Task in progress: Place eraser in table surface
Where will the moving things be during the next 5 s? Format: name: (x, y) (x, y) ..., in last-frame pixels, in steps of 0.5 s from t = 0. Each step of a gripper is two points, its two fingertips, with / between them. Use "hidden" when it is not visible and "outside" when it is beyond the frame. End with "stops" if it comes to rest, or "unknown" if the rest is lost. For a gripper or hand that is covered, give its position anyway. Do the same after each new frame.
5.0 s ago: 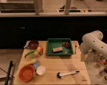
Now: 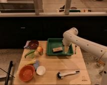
robot's right gripper: (66, 52)/(63, 42) (65, 52)/(62, 42) (64, 52)/(60, 43) (63, 52)/(59, 43) (63, 51)/(58, 43) (62, 51)/(57, 43) (62, 51)/(57, 43) stops

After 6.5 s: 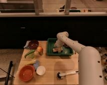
rectangular board eraser: (58, 50) (58, 50) (58, 50) (58, 49) (58, 49) (59, 49) (59, 49) (59, 49) (59, 50) (59, 51) (59, 52)
robot's right gripper: (59, 53)/(55, 47) (57, 51)/(57, 50) (58, 50)/(58, 49) (59, 48)/(58, 48) (60, 47)/(59, 46) (59, 47)/(59, 47) (59, 48)/(59, 47) (59, 49)/(58, 48) (58, 50)/(58, 49) (58, 51)/(57, 50) (58, 53)/(57, 52)

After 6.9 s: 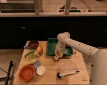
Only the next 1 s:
rectangular board eraser: (58, 57) (58, 57) (58, 61)
robot's right gripper: (58, 56)/(57, 56) (58, 57)/(58, 57) (57, 60)/(57, 60)

